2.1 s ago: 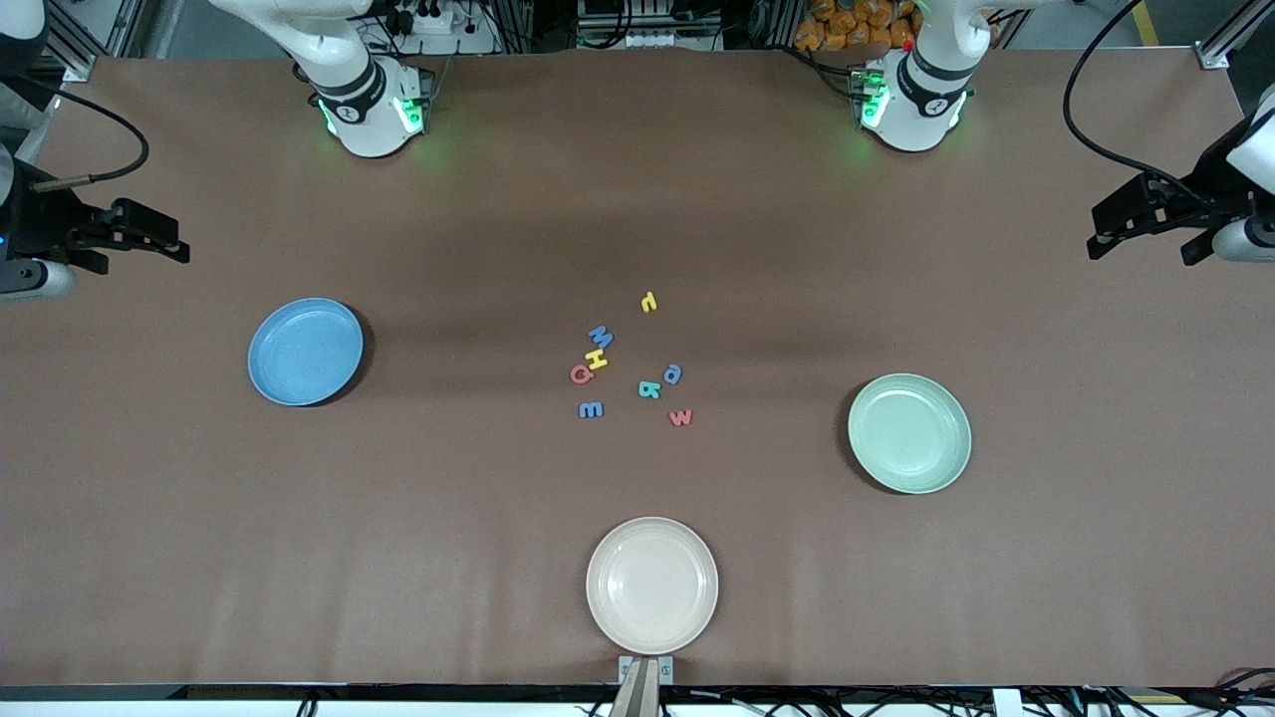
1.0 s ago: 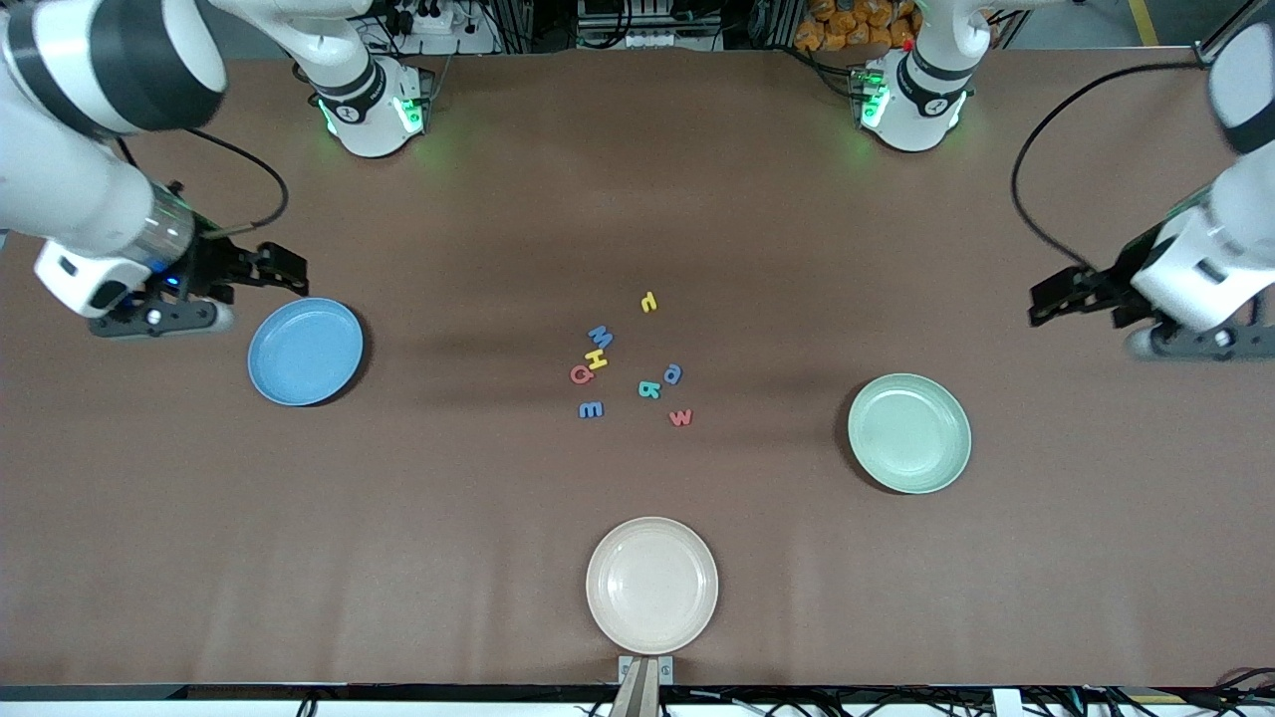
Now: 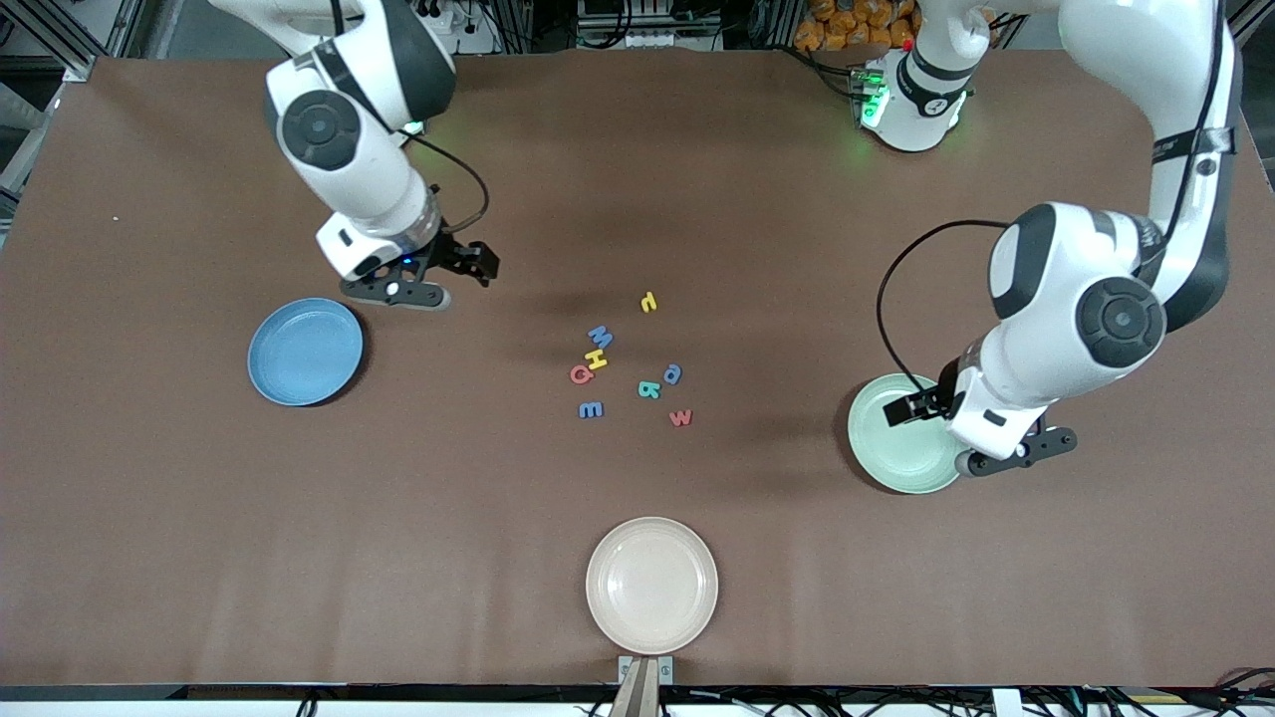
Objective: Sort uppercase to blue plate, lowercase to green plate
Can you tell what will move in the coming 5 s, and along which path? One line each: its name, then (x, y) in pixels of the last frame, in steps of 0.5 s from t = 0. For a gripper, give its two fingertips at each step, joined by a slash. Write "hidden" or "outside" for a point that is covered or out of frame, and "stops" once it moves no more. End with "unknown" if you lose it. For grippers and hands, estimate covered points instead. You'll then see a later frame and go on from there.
robot's left gripper: (896, 419)/(955, 401) (866, 452)/(918, 426) (860, 467)/(909, 440) (866, 474)/(914, 445) (909, 488)/(953, 455) (933, 498)/(976, 463) (946, 504)/(988, 468) (936, 503)/(979, 467) stops
robot's right gripper: (422, 275)/(481, 282) (482, 278)/(535, 290) (516, 295)/(565, 307) (558, 297)/(607, 312) (561, 321)/(607, 337) (572, 315)/(617, 330) (577, 318)/(618, 335) (581, 329)/(622, 346) stops

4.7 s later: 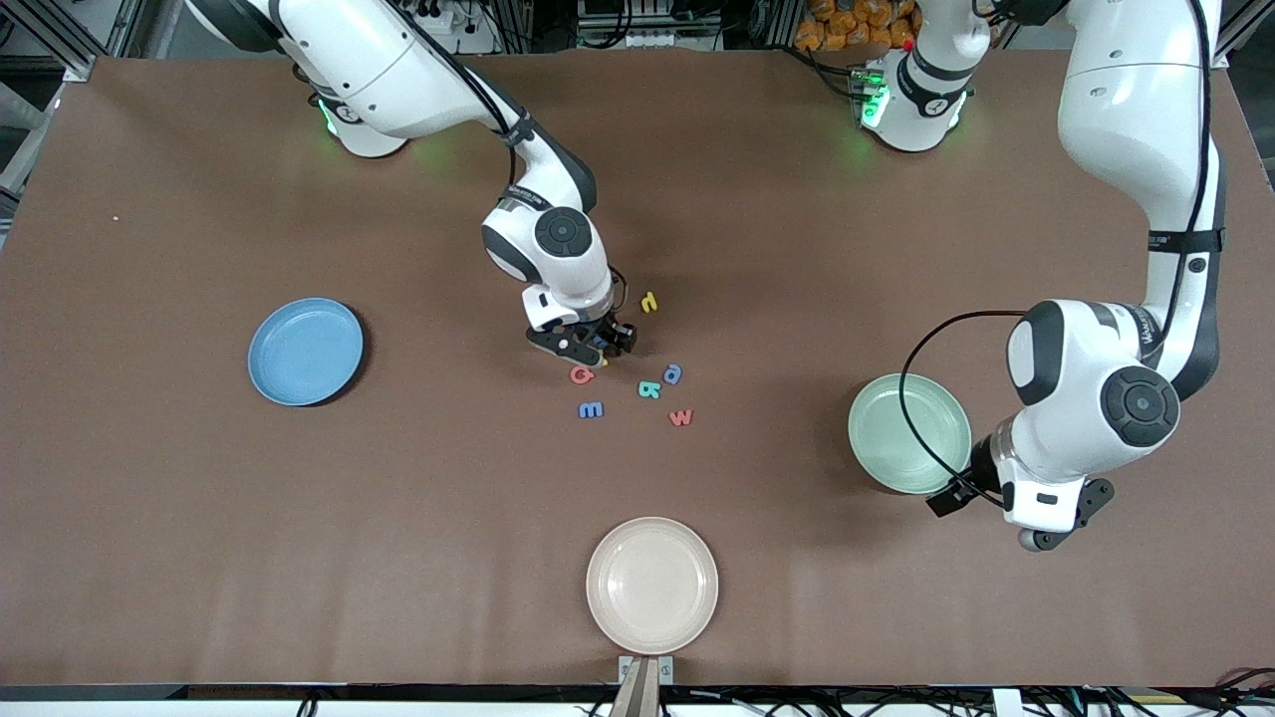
robot's left gripper: (935, 503)/(978, 467) (933, 502)/(976, 467) (933, 502)/(976, 467) (933, 502)/(976, 467) (933, 502)/(976, 467) (924, 501)/(968, 466) (874, 490)/(919, 456) (842, 479)/(888, 448) (794, 466)/(843, 440) (737, 444)/(784, 418) (687, 434)/(734, 410)
robot's right gripper: (584, 337)/(618, 351) (584, 337)/(616, 349) (586, 335)/(617, 345) (588, 334)/(617, 343) (589, 334)/(613, 341) (589, 334)/(612, 341) (591, 321)/(615, 327) (548, 335)/(573, 339) (448, 369)/(475, 366) (359, 371)/(386, 362) (295, 375)/(321, 362)

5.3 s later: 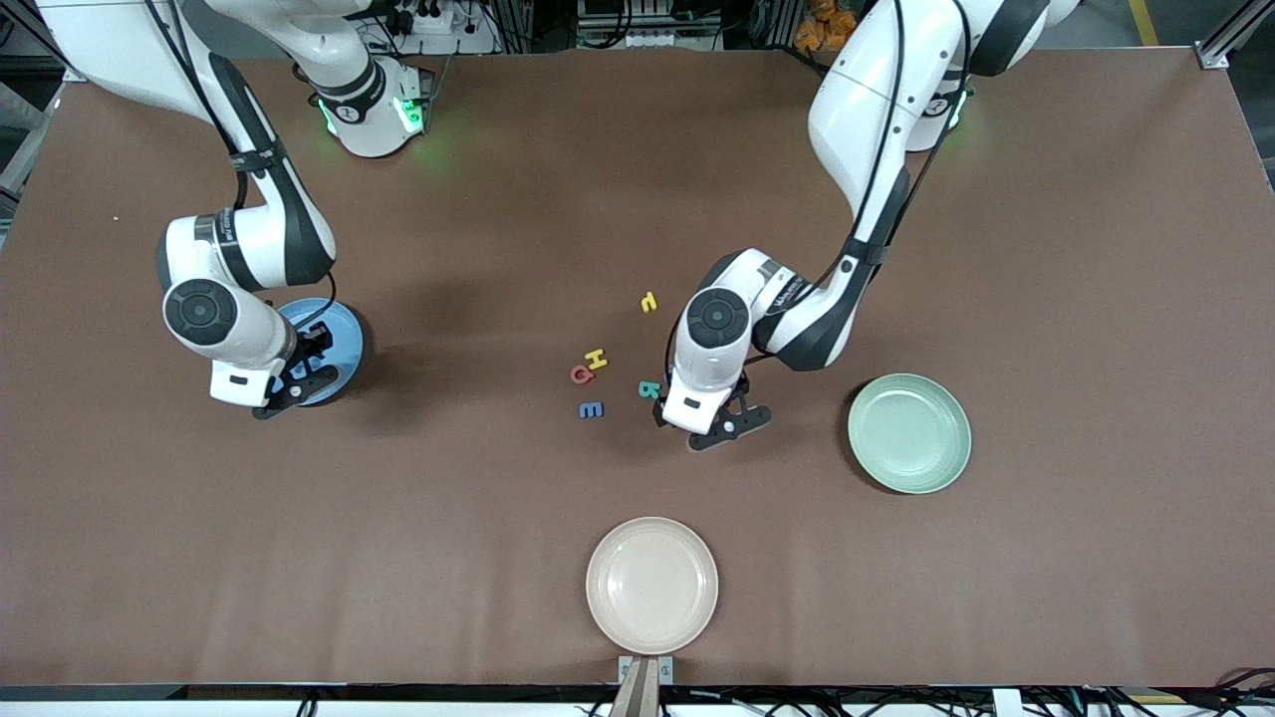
robot's left gripper: (675, 421)/(722, 401) (674, 421)/(723, 403) (661, 413)/(710, 397) (660, 412)/(709, 398) (662, 416)/(710, 402) (673, 417)/(694, 410) (678, 421)/(698, 414) (766, 458)/(785, 447) (911, 456)/(931, 446) (908, 429)/(930, 421) (887, 427)/(940, 410)
robot's right gripper: (289, 370)/(317, 355) (285, 371)/(325, 350) (358, 359)/(399, 349) (449, 331)/(488, 333) (473, 343)/(507, 349) (520, 339)/(552, 348) (562, 346)/(592, 358) (559, 372)/(589, 382) stops

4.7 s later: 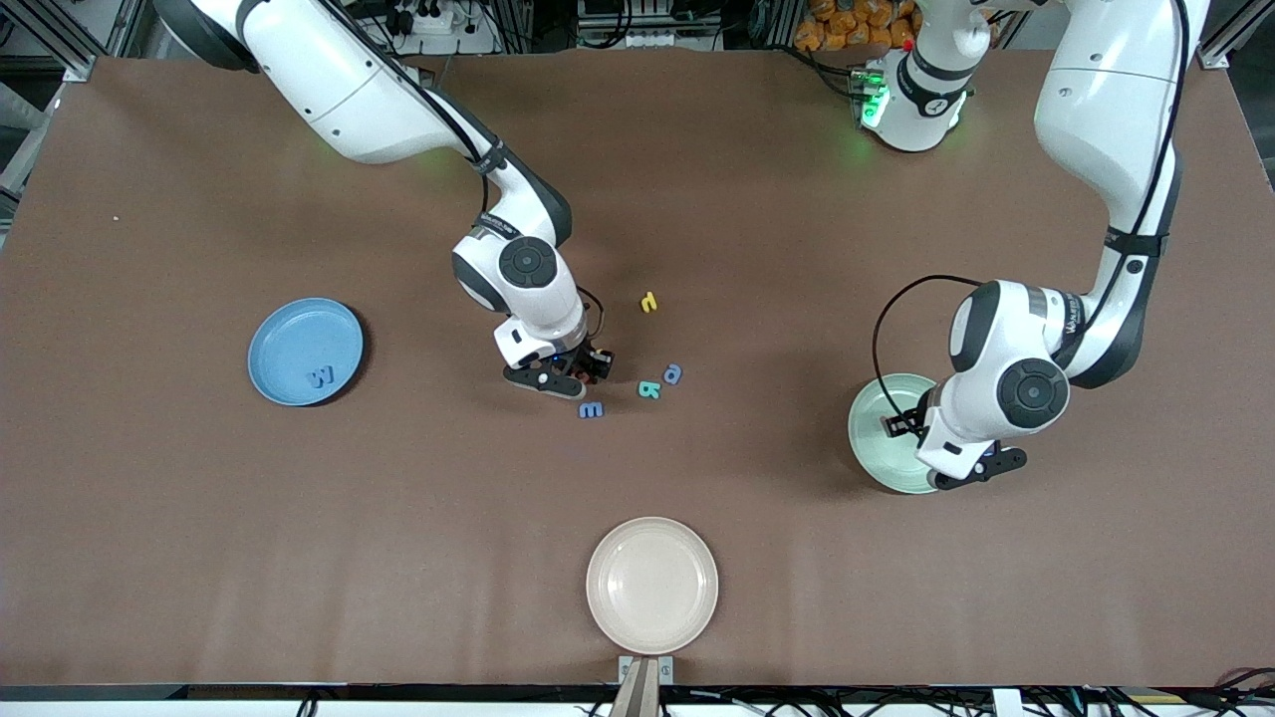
red uppercase letter Q: (582, 372) (582, 372) (582, 372) hidden hidden hidden hidden hidden (323, 355) (325, 356) hidden
robot's left gripper: (897, 425)/(931, 414) (885, 429)/(938, 412) (879, 439)/(931, 421) (855, 448)/(907, 428) (841, 451)/(889, 423) (788, 457)/(826, 417) (729, 447)/(756, 399) (672, 418)/(693, 369) (638, 426)/(647, 377) (629, 441)/(625, 391) (613, 425)/(609, 377)
robot's right gripper: (567, 373)/(594, 379) (568, 374)/(591, 379) (568, 375)/(590, 379) (558, 386)/(579, 392) (524, 391)/(548, 395) (464, 386)/(488, 382) (347, 380)/(371, 369) (298, 364)/(322, 349) (305, 361)/(348, 336) (324, 360)/(369, 341) (365, 358)/(413, 345)

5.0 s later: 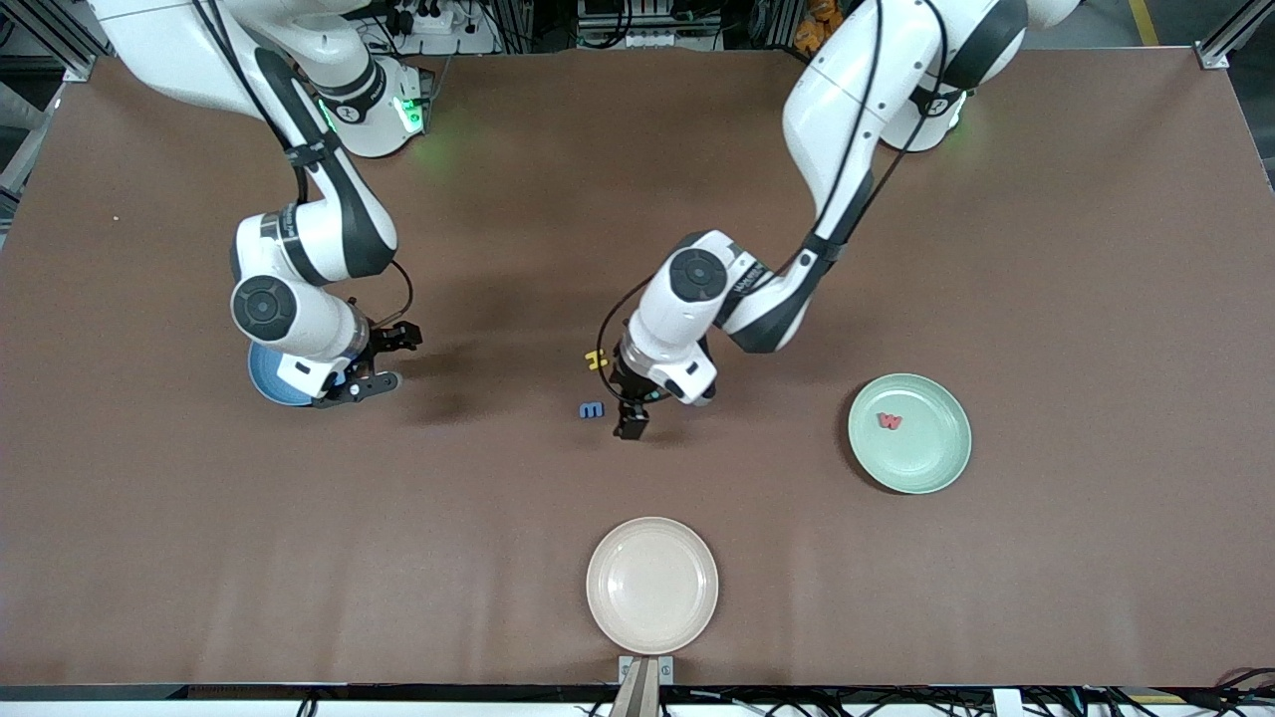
robot's left gripper: (618, 431)/(613, 382) (604, 408)/(604, 362) (609, 413)/(611, 368) (615, 426)/(618, 380) (611, 431)/(613, 385) (611, 437)/(610, 390) (608, 443)/(606, 397) (592, 434)/(592, 388) (595, 437)/(593, 390) (586, 428)/(586, 382) (600, 439)/(594, 392)
robot's right gripper: (362, 358)/(410, 345) (361, 376)/(413, 364) stops

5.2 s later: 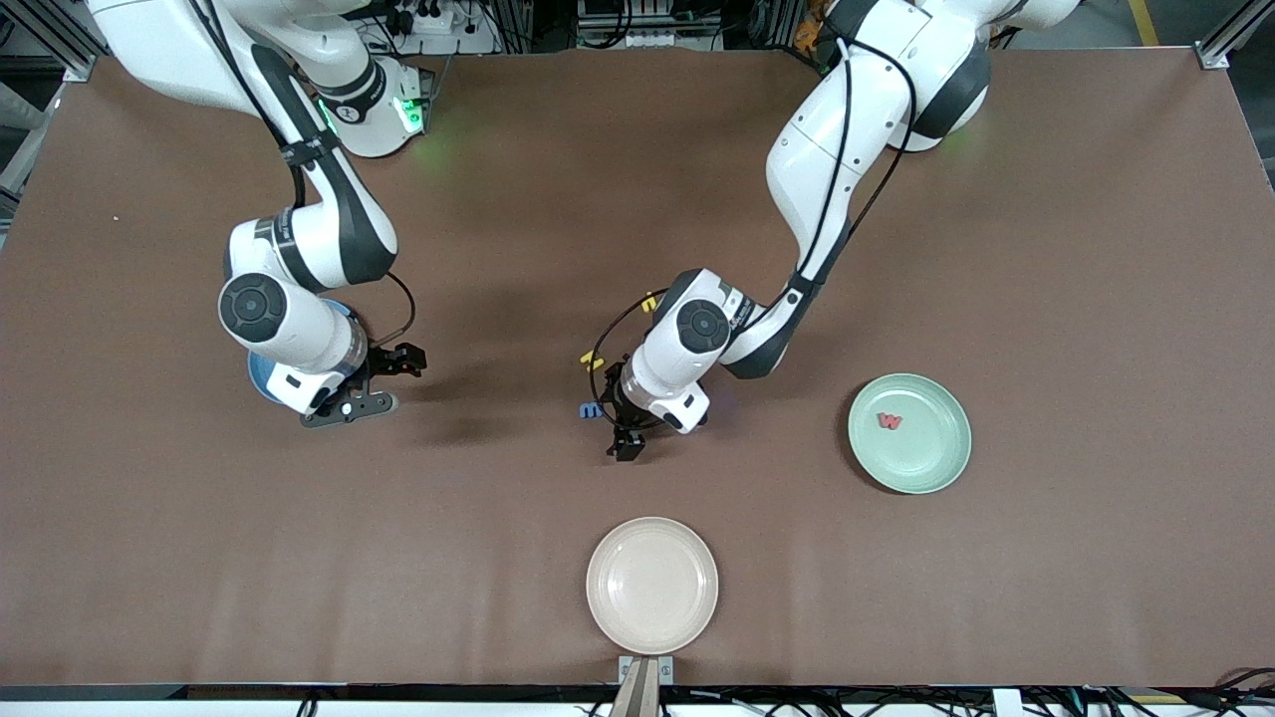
blue lowercase letter m: (590, 410) (590, 410) (590, 410) (590, 410) (592, 405) (601, 400) (629, 404) (689, 413) (802, 420) (924, 438) (917, 438)
robot's left gripper: (612, 451)/(605, 403) (597, 437)/(595, 389) (591, 431)/(591, 384) (589, 427)/(589, 395) (589, 412)/(589, 401) (597, 395)/(597, 395) (619, 396)/(619, 396) (685, 417)/(685, 417) (791, 416)/(791, 416) (919, 438)/(919, 438) (929, 445)/(922, 420)

